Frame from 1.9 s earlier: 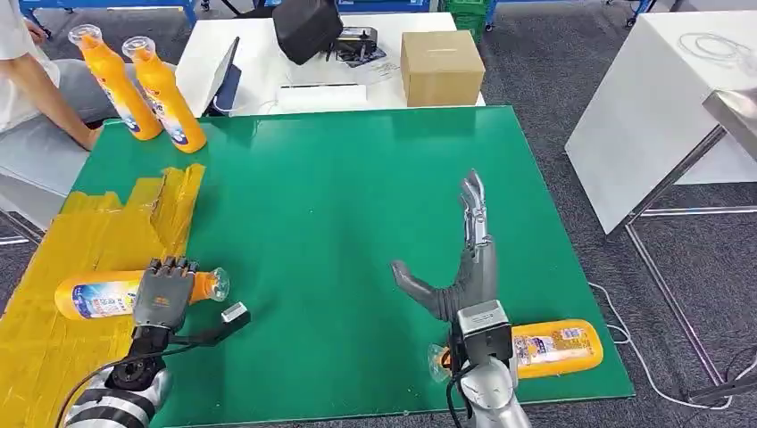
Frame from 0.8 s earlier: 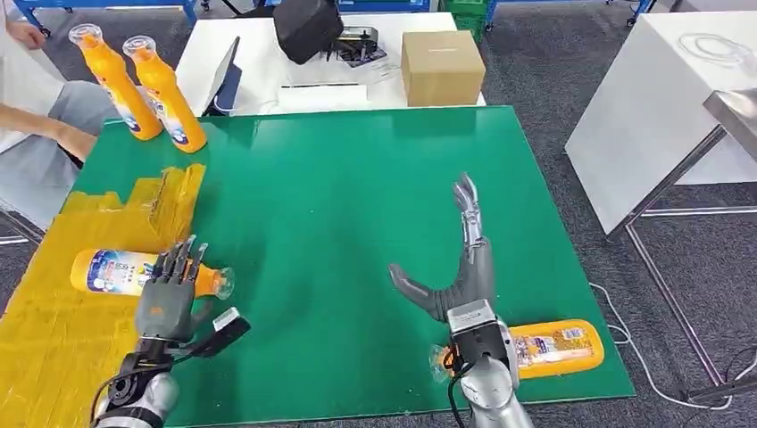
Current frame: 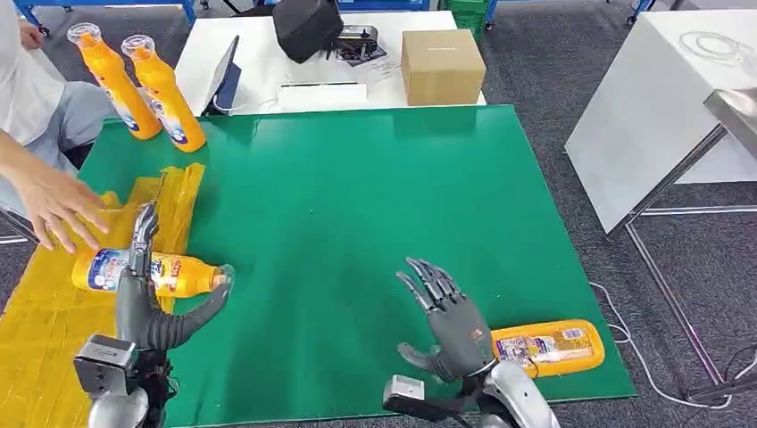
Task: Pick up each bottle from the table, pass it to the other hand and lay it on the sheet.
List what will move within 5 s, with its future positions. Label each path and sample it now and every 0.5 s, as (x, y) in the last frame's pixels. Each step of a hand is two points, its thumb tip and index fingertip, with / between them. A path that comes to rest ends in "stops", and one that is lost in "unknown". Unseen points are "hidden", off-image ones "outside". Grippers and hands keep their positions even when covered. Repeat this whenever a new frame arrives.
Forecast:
orange juice bottle: (148, 273) (147, 274) (144, 293) (110, 274) (101, 205) (144, 124) stops
orange juice bottle: (520, 350) (520, 350) (520, 350) (517, 340) (516, 342) (515, 337) (506, 317) (472, 283) (439, 250) (380, 246) (344, 265)
left robot hand: (227, 279)/(153, 207) (241, 278)/(176, 203) (250, 281)/(187, 205) (251, 281)/(189, 209) (251, 283)/(190, 210) (252, 286)/(192, 212) (261, 291)/(206, 216) (298, 309)/(259, 226) (336, 327)/(311, 236) (358, 330)/(341, 237) (348, 310)/(322, 235)
right robot hand: (400, 346)/(397, 274) (447, 402)/(433, 325) (498, 378)/(488, 304) (523, 371)/(515, 298) (535, 373)/(530, 302) (550, 366)/(546, 304) (542, 342)/(540, 292) (493, 318)/(505, 269) (443, 293)/(469, 247) (379, 296)/(407, 249) (348, 324)/(369, 270)
human hand (person's right) on the left: (105, 206)/(108, 231) (108, 222)/(96, 255) (93, 245)/(80, 262) (95, 239)/(84, 266) (99, 183)/(100, 206) (118, 153)/(133, 169) (66, 167)/(74, 180) (66, 155)/(71, 171) (66, 143)/(68, 162) (75, 136)/(75, 155) (92, 131)/(91, 145)

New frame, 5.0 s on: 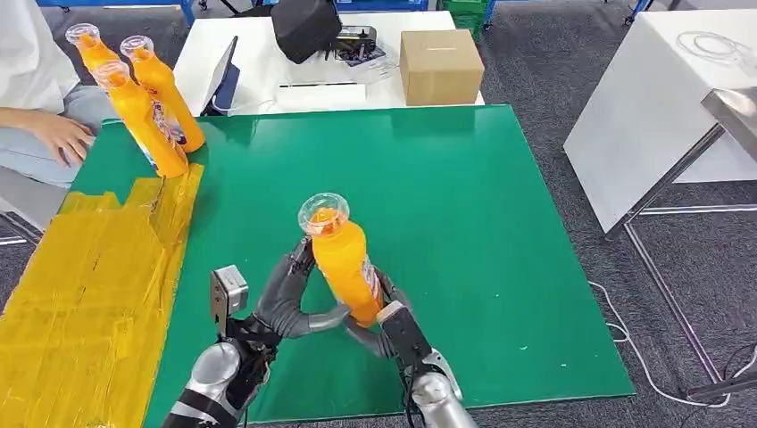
orange juice bottle: (344, 265) (338, 268) (328, 264) (324, 260) (322, 257) (325, 261) (320, 266) (305, 274) (300, 273) (295, 271) (241, 245)
left robot hand: (348, 310)/(322, 235) (350, 306)/(319, 236) (352, 310)/(339, 223) (350, 308)/(336, 227) (347, 306)/(331, 228) (339, 305)/(323, 221) (339, 306)/(323, 218) (351, 311)/(336, 221) (348, 307)/(335, 249) (344, 305)/(330, 246) (233, 279)/(227, 206)
right robot hand: (348, 324)/(369, 270) (344, 328)/(363, 273) (348, 317)/(364, 254) (344, 316)/(362, 249) (342, 314)/(360, 246) (342, 314)/(361, 253) (338, 319)/(357, 258) (330, 333)/(345, 262) (325, 333)/(343, 261) (321, 332)/(341, 257) (334, 301)/(382, 215)

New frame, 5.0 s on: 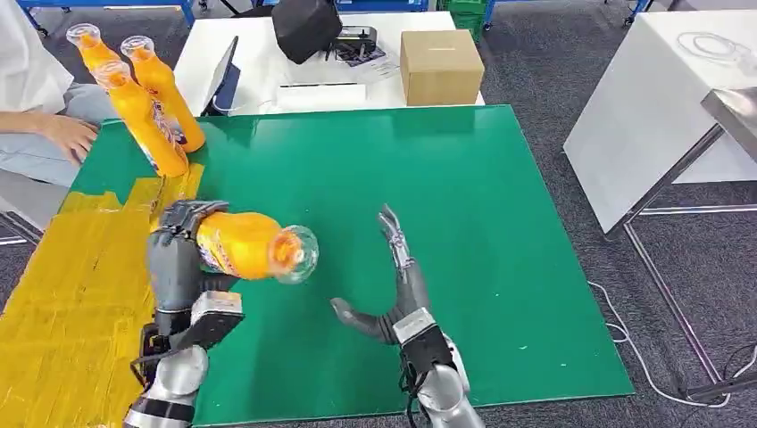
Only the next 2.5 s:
orange juice bottle: (241, 245) (205, 263) (175, 283) (153, 283) stops
left robot hand: (233, 279)/(227, 206) (202, 285)/(203, 230) (177, 297)/(182, 255) (159, 296)/(161, 254) (167, 296)/(163, 239) (204, 299)/(177, 233)
right robot hand: (334, 301)/(382, 215) (372, 287)/(436, 202) (408, 275)/(485, 193) (415, 274)/(492, 193) (416, 275)/(491, 194) (413, 277)/(482, 195)

